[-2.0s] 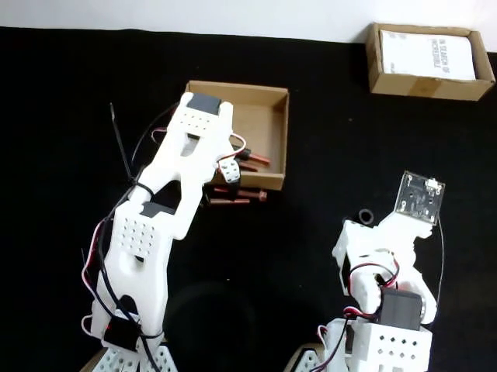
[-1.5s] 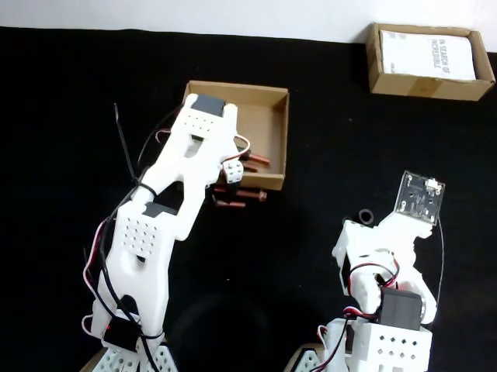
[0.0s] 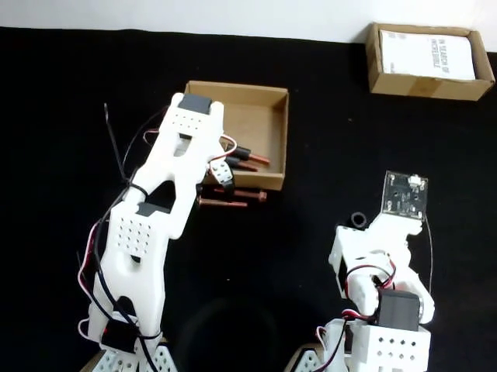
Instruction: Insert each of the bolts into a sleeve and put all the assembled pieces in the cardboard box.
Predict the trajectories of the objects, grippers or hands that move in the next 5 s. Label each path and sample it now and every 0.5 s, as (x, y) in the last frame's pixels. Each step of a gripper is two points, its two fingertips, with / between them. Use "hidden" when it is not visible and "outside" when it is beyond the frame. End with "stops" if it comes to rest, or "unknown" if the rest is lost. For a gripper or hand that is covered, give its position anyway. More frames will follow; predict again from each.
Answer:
copper bolt: (221, 203) (221, 201) (221, 200) (221, 200) (221, 200) (227, 195) (223, 192) (211, 196) (202, 195) (203, 182) (203, 166)
copper bolt: (241, 194) (241, 193) (241, 191) (241, 191) (241, 191) (242, 187) (243, 183) stops
black sleeve: (356, 222) (357, 222) (358, 222) (358, 222) (358, 221) (358, 221) (357, 221) (357, 220) (358, 217) (360, 209) (351, 210)
black sleeve: hidden hidden hidden (187, 187) hidden hidden hidden hidden hidden hidden (187, 172)
assembled bolt and sleeve: (245, 154) (245, 155) (245, 155) (245, 155) (245, 154) (246, 150) (246, 147) (245, 145) stops
assembled bolt and sleeve: (232, 163) (232, 163) (232, 164) hidden (232, 164) (233, 158) (233, 154) stops
left gripper: (198, 203)/(230, 197) (200, 208)/(222, 201) (201, 214)/(215, 205) (213, 197)/(262, 186) (206, 216)/(246, 201) (209, 205)/(247, 194) (207, 201)/(244, 188) (199, 199)/(223, 189) (194, 193)/(208, 186) (196, 179)/(209, 173) (196, 162)/(209, 160)
right gripper: (347, 222)/(365, 225) (348, 222)/(366, 225) (349, 222)/(367, 225) (349, 222)/(367, 225) (349, 222)/(367, 224) (349, 222)/(367, 224) (348, 222)/(366, 224) (347, 222)/(365, 224) (348, 218)/(366, 220) (349, 209)/(369, 213) (337, 210)/(360, 214)

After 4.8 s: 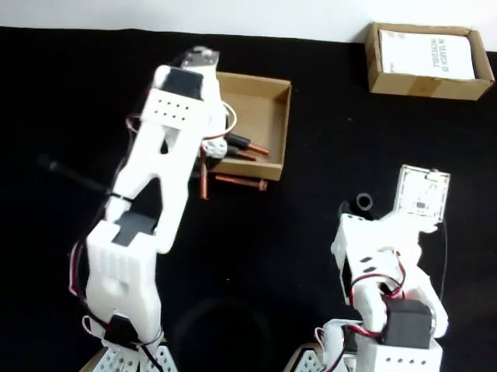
copper bolt: (203, 174) (207, 162) (243, 156) (285, 166) (297, 174) (295, 175) (301, 175) (303, 176) (303, 182) (304, 188) (300, 175)
black sleeve: (362, 205) (330, 219) (306, 216) (298, 217) hidden hidden hidden hidden hidden hidden (299, 221)
left gripper: (197, 170)/(210, 166) (201, 162)/(213, 163) (237, 156)/(252, 162) (277, 163)/(295, 172) (288, 172)/(306, 181) (287, 176)/(304, 183) (292, 175)/(310, 184) (295, 176)/(312, 185) (295, 181)/(311, 191) (296, 188)/(312, 198) (291, 175)/(305, 184)
right gripper: (349, 204)/(370, 209) (315, 218)/(339, 221) (293, 216)/(315, 215) (286, 217)/(307, 214) stops

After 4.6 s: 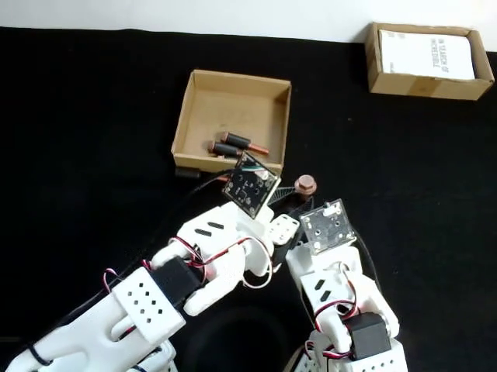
copper bolt: (305, 188) (298, 171) (287, 155) (212, 154) (163, 151) (155, 154) (155, 160) (154, 164) (153, 164) (152, 164) (165, 169)
black sleeve: hidden (299, 221) (297, 229) hidden hidden hidden hidden hidden hidden hidden (278, 223)
left gripper: (297, 189)/(312, 198) (290, 172)/(303, 181) (280, 157)/(293, 164) (203, 153)/(220, 160) (154, 151)/(173, 154) (146, 156)/(164, 158) (147, 163)/(163, 164) (147, 167)/(163, 167) (146, 167)/(162, 167) (145, 167)/(161, 167) (159, 174)/(175, 174)
right gripper: (288, 222)/(308, 216) (287, 221)/(308, 215) (285, 230)/(305, 225) (291, 224)/(308, 219) (288, 225)/(303, 220) (285, 226)/(301, 220) (283, 226)/(299, 220) (283, 226)/(298, 220) (284, 226)/(300, 221) (286, 227)/(302, 222) (276, 221)/(293, 215)

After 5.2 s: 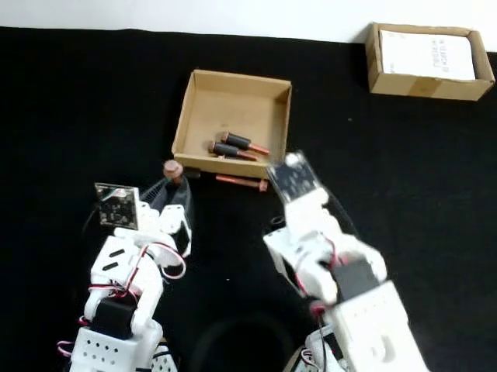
copper bolt: (174, 173) (189, 174) (250, 156) (285, 159) (290, 160) (295, 171) (295, 189) (300, 199) (317, 176) (312, 112) hidden
black sleeve: (278, 223) (287, 215) (288, 215) (289, 215) (289, 215) hidden (296, 210) (300, 211) (316, 188) (312, 122) hidden
left gripper: (169, 178)/(184, 178) (182, 179)/(198, 178) (244, 162)/(258, 169) (278, 164)/(292, 172) (283, 165)/(297, 172) (289, 176)/(303, 183) (287, 189)/(307, 201) (276, 195)/(307, 217) (221, 198)/(238, 207) (140, 184)/(147, 186) (122, 196)/(130, 198)
right gripper: (269, 226)/(287, 220) (276, 217)/(297, 211) (277, 216)/(298, 210) (278, 216)/(298, 210) (278, 216)/(298, 210) (280, 216)/(300, 210) (287, 214)/(306, 208) (291, 211)/(311, 206) (303, 181)/(327, 179) (296, 121)/(318, 119) (275, 127)/(294, 122)

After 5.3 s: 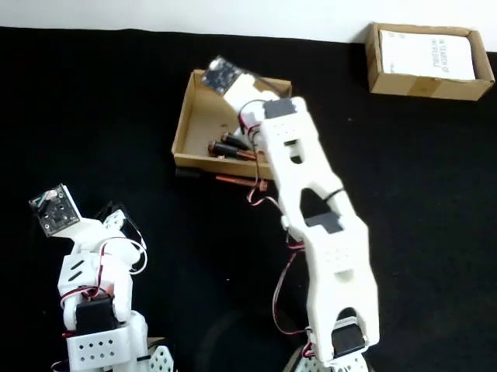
black sleeve: (187, 172) (187, 172) hidden hidden hidden hidden hidden hidden (321, 150) (405, 225) (470, 254)
left gripper: (111, 203)/(120, 205) (111, 203)/(120, 205) (104, 204)/(112, 207) (101, 205)/(110, 207) (101, 205)/(109, 207) (100, 205)/(109, 207) (102, 204)/(110, 207) (109, 206)/(117, 207) (112, 216)/(121, 217) (118, 224)/(129, 224) (156, 205)/(166, 209)
right gripper: (262, 131)/(279, 124) (233, 138)/(253, 129) (189, 168)/(205, 152) (183, 180)/(195, 161) (185, 182)/(194, 164) (187, 175)/(195, 161) (198, 147)/(209, 135) (231, 110)/(248, 101) (311, 149)/(332, 144) (394, 216)/(415, 216) (463, 245)/(477, 251)

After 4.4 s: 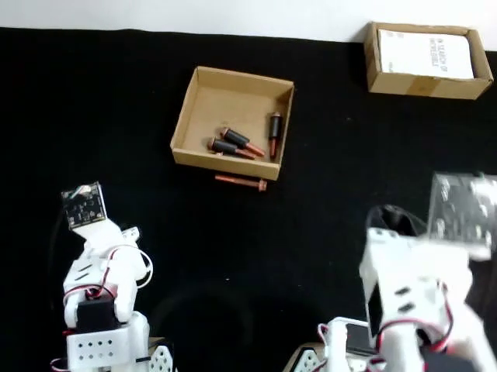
open cardboard box: (234, 122) (234, 122) (234, 122) (234, 122) (234, 121) (234, 120) (235, 119) (235, 119) (234, 115) (232, 109) (231, 109)
copper bolt: (275, 136) (275, 136) (275, 136) hidden hidden hidden (275, 131) (275, 131) (274, 125) (271, 116) (271, 115)
copper bolt: (241, 182) (241, 182) (241, 182) hidden hidden hidden (247, 176) (247, 175) (246, 171) (243, 165) (242, 164)
black sleeve: (275, 128) (275, 128) (275, 128) hidden hidden hidden (276, 123) (276, 123) hidden (270, 109) (270, 109)
black sleeve: (388, 218) (463, 249) (491, 267) hidden hidden hidden hidden hidden hidden hidden hidden
left gripper: (117, 227)/(127, 227) (139, 210)/(150, 212) (212, 187)/(221, 200) (234, 179)/(244, 206) (238, 176)/(246, 199) (242, 172)/(248, 192) (245, 170)/(249, 189) (245, 166)/(250, 188) (245, 159)/(250, 178) (244, 156)/(248, 174) (229, 158)/(234, 177)
right gripper: (376, 210)/(398, 209) (455, 240)/(471, 244) (486, 260)/(495, 270) outside outside outside outside outside outside outside outside

